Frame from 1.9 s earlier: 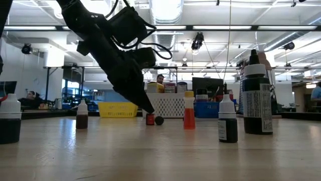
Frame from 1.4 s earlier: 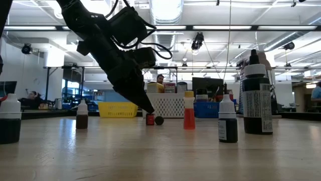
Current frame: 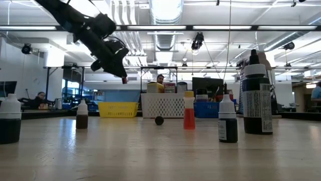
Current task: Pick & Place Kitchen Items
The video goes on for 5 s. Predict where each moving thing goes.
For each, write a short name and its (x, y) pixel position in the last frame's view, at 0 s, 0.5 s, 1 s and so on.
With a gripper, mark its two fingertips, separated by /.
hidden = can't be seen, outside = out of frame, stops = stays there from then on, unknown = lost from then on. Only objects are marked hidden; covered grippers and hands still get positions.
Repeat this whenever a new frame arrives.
small red bottle with white cap: (124, 77) (131, 94) (131, 100) (130, 104) hidden hidden hidden hidden hidden hidden hidden
robot's left gripper: (123, 76)/(126, 76) (129, 91)/(132, 91) (130, 97)/(133, 97) (130, 102)/(133, 101) (129, 107)/(132, 107) (130, 106)/(133, 107) (130, 107)/(133, 108) (130, 108)/(133, 108) (131, 108)/(134, 108) (131, 106)/(136, 106) (131, 94)/(135, 95)

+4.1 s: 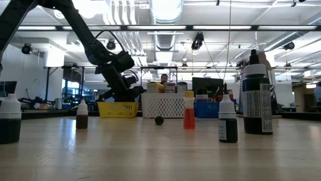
robot's left gripper: (130, 108)/(134, 108) (131, 106)/(135, 106) (130, 89)/(135, 89) (130, 62)/(131, 59) (114, 26)/(110, 19) (100, 44)/(93, 37) (87, 61)/(78, 55) (89, 80)/(75, 72) (84, 99)/(70, 95) (88, 110)/(74, 107) (87, 114)/(74, 113)

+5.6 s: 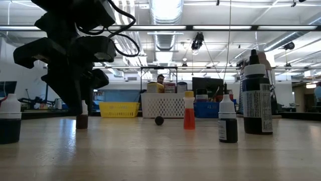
small brown bottle with white cap: (82, 115) (82, 109) (98, 88) (120, 71) (125, 88) (124, 103) hidden hidden hidden hidden hidden
robot's left gripper: (85, 114)/(77, 113) (85, 108)/(79, 106) (99, 88)/(97, 87) (119, 70)/(121, 69) (124, 87)/(126, 86) (124, 102)/(125, 102) (126, 106)/(128, 106) (125, 109)/(127, 109) (126, 108)/(128, 109) (127, 106)/(130, 106) (122, 88)/(124, 87)

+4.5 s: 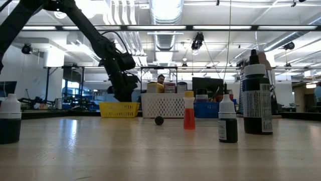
dark green bottle with white cap: (10, 119) (10, 119) (10, 119) (10, 119) (10, 119) (10, 119) (10, 119) (10, 119) (10, 119) (30, 116) (51, 112)
robot's left gripper: (127, 106)/(130, 106) (122, 88)/(124, 87) (116, 53)/(116, 49) (92, 14)/(79, 5) (39, 20)/(9, 4) (28, 74)/outside (24, 93)/outside (30, 99)/outside (25, 115)/outside (22, 117)/outside (21, 116)/(4, 116)

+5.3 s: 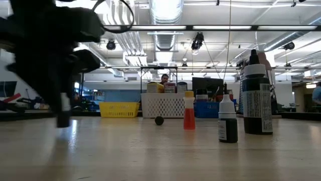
dark green bottle with white cap: (63, 110) (114, 98) (123, 76) (123, 66) (118, 69) (118, 79) (120, 93) (121, 102) hidden hidden hidden
robot's left gripper: (68, 108)/(60, 109) (113, 96)/(111, 97) (123, 75)/(122, 75) (123, 64)/(123, 63) (118, 68)/(119, 68) (116, 76)/(118, 76) (120, 94)/(122, 94) (120, 105)/(122, 105) (121, 109)/(123, 109) (120, 109)/(123, 109) (121, 96)/(124, 96)

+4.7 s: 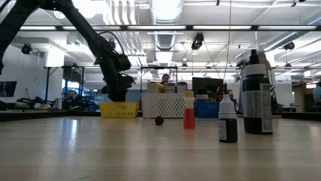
robot's left gripper: (120, 106)/(124, 106) (121, 85)/(124, 84) (133, 46)/(135, 42) (119, 30)/(116, 23) (86, 37)/(81, 30) (82, 43)/(77, 37) (75, 48)/(69, 43) (75, 48)/(69, 43) (75, 49)/(69, 44) (71, 53)/(65, 48) (67, 60)/(63, 59)
robot's right gripper: outside outside outside outside outside outside outside outside (233, 43)/(233, 43) (202, 59)/(208, 63) (178, 84)/(194, 87)

